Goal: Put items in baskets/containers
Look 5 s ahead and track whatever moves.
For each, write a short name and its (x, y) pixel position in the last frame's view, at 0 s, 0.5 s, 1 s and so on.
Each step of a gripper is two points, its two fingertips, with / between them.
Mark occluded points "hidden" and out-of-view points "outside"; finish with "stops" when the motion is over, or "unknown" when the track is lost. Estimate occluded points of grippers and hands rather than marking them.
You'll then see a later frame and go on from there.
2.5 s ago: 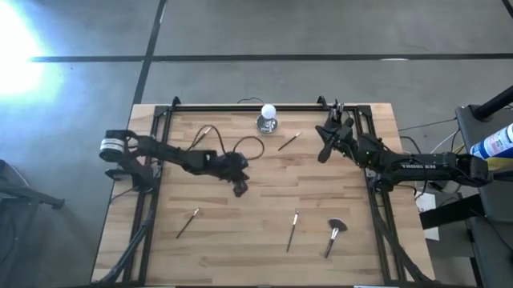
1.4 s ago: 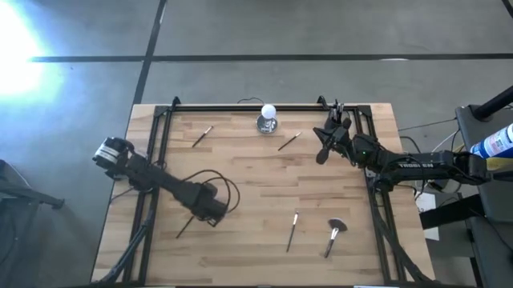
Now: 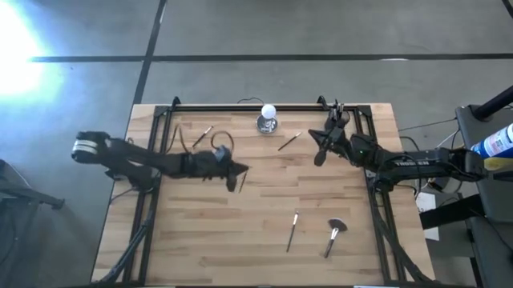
thin black makeup brush: (244, 178) (261, 162) (264, 158) (265, 158) (265, 158) (272, 163) (285, 157) (307, 139) (314, 133) (318, 122) (335, 116)
robot's left gripper: (248, 169)/(248, 169) (262, 155)/(262, 155) (263, 150)/(263, 150) (263, 148)/(263, 148) (262, 146)/(262, 147) (262, 145)/(261, 149) (261, 146)/(261, 146) (261, 144)/(261, 144) (261, 144)/(261, 144) (261, 141)/(261, 141) (261, 138)/(261, 138)
robot's right gripper: (308, 131)/(309, 131) (284, 150)/(284, 148) (266, 160)/(266, 152) (260, 156)/(260, 153) (261, 156)/(261, 155) (268, 162)/(268, 162) (281, 154)/(281, 154) (307, 134)/(307, 134) (312, 131)/(312, 131) (315, 118)/(315, 118) (334, 113)/(335, 113)

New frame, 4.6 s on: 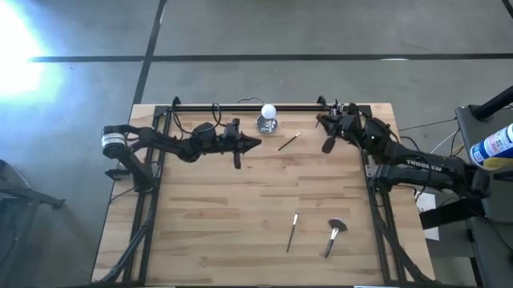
thin black makeup brush: (318, 120) (339, 114) (350, 110) (344, 110) (338, 112) stops
robot's right gripper: (317, 116)/(317, 116) (336, 114)/(337, 114) (350, 102)/(350, 102) (344, 101)/(345, 101) (339, 108)/(339, 108) (342, 107)/(345, 106) (337, 117)/(337, 117) (312, 157)/(312, 157) (299, 194)/(300, 194) (294, 214)/(300, 213) (294, 214)/(299, 213)

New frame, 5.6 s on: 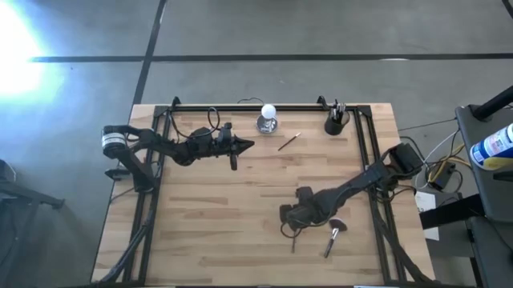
long makeup brush with silver ferrule: (295, 233) (293, 199) (277, 158) (269, 157) (268, 156) (267, 155) (266, 154) (266, 154) (270, 151) (294, 130) (331, 110)
robot's left gripper: (254, 143)/(254, 143) (255, 148)/(255, 148) (260, 154)/(260, 157) (267, 155)/(267, 159) (268, 157)/(268, 161) (269, 157)/(269, 161) (267, 158)/(267, 158) (267, 158)/(267, 159) (267, 158)/(267, 158) (265, 154)/(265, 159) (264, 154)/(265, 160)
robot's right gripper: (296, 213)/(296, 213) (288, 182)/(288, 182) (279, 144)/(279, 144) (272, 143)/(272, 143) (271, 142)/(271, 142) (270, 141)/(270, 141) (278, 145)/(279, 141) (265, 153)/(267, 146) (263, 147)/(264, 146) (290, 122)/(290, 122) (336, 98)/(336, 98)

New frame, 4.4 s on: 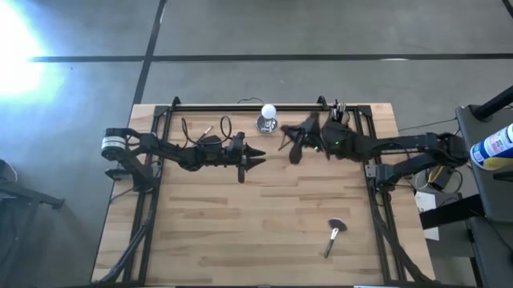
long makeup brush with silver ferrule: (285, 135) (331, 110) hidden hidden hidden hidden (336, 114) stops
thin makeup brush with pale tip: (289, 142) (289, 142) (289, 142) (289, 142) (289, 142) (289, 142) (289, 142) (289, 142) (282, 147) (273, 155) (265, 166)
robot's left gripper: (265, 153)/(266, 159) (264, 154)/(265, 160) (264, 154)/(264, 160) (264, 154)/(264, 160) (259, 150)/(260, 153) (255, 151)/(255, 151) (255, 152)/(255, 152) (255, 152)/(255, 152) (254, 156)/(254, 157) (253, 165)/(255, 169) (252, 170)/(254, 174)
robot's right gripper: (280, 129)/(280, 129) (329, 101)/(329, 101) (341, 98)/(341, 98) (336, 104)/(338, 104) (331, 101)/(337, 100) (304, 125)/(305, 123) (298, 132)/(298, 127) (299, 137)/(299, 132) (296, 138)/(296, 138) (288, 150)/(288, 150) (279, 158)/(279, 158)

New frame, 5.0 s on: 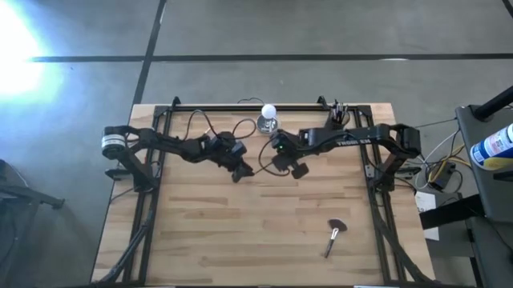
thin makeup brush with pale tip: (265, 166) (263, 164) (261, 162) (254, 152) (265, 147) (274, 142) (277, 140) (296, 128) (332, 107) hidden hidden
robot's left gripper: (252, 170)/(254, 174) (253, 175)/(253, 177) (254, 174)/(254, 174) (254, 161)/(254, 161) (268, 153)/(268, 153) (275, 152)/(275, 152) (274, 152)/(274, 153) (270, 151)/(270, 154) stops
robot's right gripper: (279, 158)/(279, 158) (274, 158)/(274, 158) (273, 160)/(272, 156) (280, 156)/(281, 147) (279, 148)/(281, 138) (277, 139)/(279, 130) (272, 135)/(272, 135) (292, 120)/(292, 120) (335, 95)/(335, 95) (339, 100)/(339, 100) (336, 104)/(338, 104)

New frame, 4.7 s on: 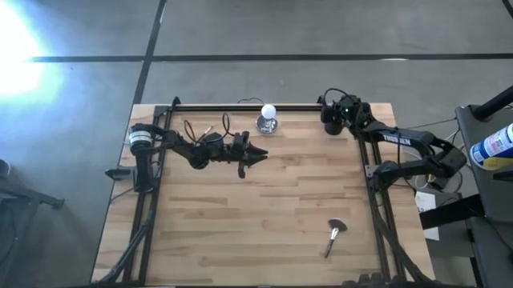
small makeup brush with dark tip: (203, 137) (203, 137) (203, 137) (203, 137) (203, 137) (203, 137) (203, 137) (203, 137) (209, 136) (217, 135) (225, 134)
robot's left gripper: (268, 153)/(268, 156) (268, 153)/(268, 156) (268, 153)/(268, 156) (266, 151)/(266, 154) (238, 142)/(238, 142) (216, 136)/(216, 136) (210, 135)/(210, 135) (211, 128)/(215, 130) (209, 128)/(212, 130) (211, 122)/(211, 122) (229, 123)/(229, 123)
robot's right gripper: (337, 104)/(337, 104) (337, 103)/(341, 103) (336, 104)/(341, 103) (324, 112)/(324, 112) (317, 136)/(317, 136) stops

